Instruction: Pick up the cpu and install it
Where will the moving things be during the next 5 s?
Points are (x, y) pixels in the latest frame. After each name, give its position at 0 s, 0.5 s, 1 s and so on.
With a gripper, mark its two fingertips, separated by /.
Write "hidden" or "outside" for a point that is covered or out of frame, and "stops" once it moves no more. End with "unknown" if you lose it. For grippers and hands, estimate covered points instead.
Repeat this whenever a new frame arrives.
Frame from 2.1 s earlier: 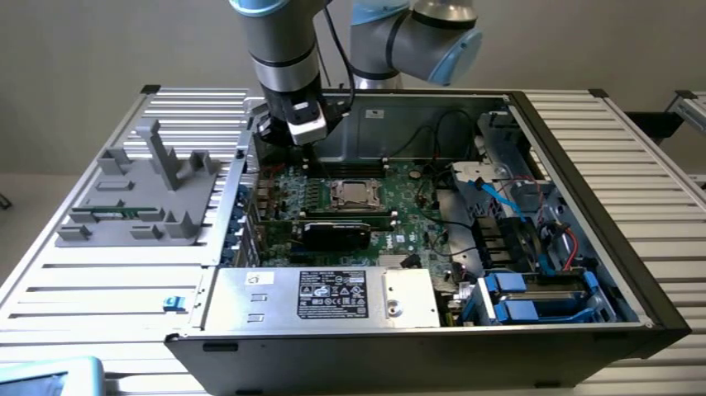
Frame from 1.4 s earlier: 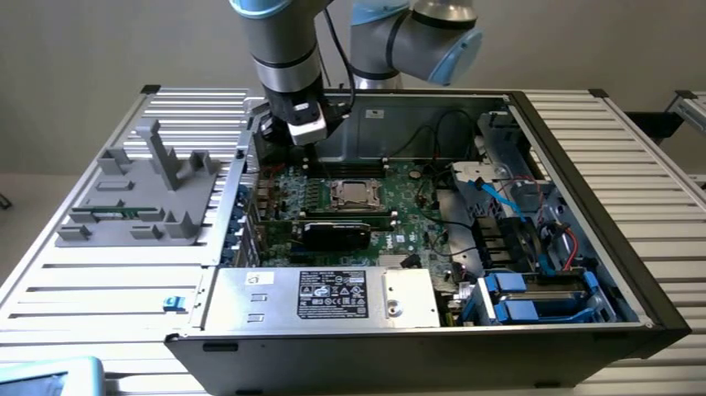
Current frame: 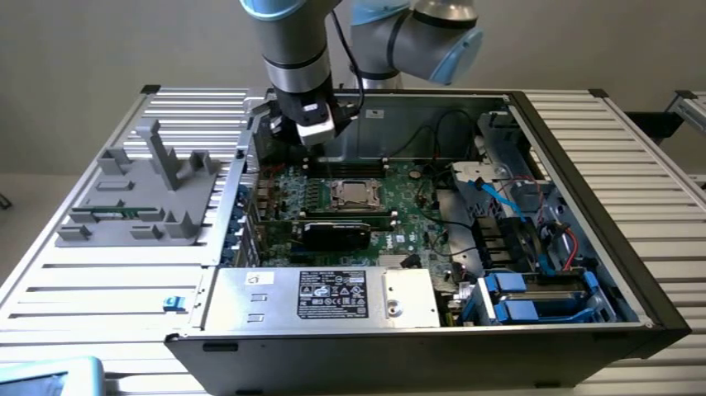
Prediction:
thin metal CPU socket lever: (325, 164) (330, 163) (337, 164) (346, 165) stops
gripper: (318, 152)/(319, 151) (324, 151)/(325, 151) (331, 151)/(332, 151) (335, 151)/(336, 151) (335, 151)/(336, 151) (336, 152)/(337, 152) (337, 156)/(338, 156) (337, 159)/(338, 158) stops

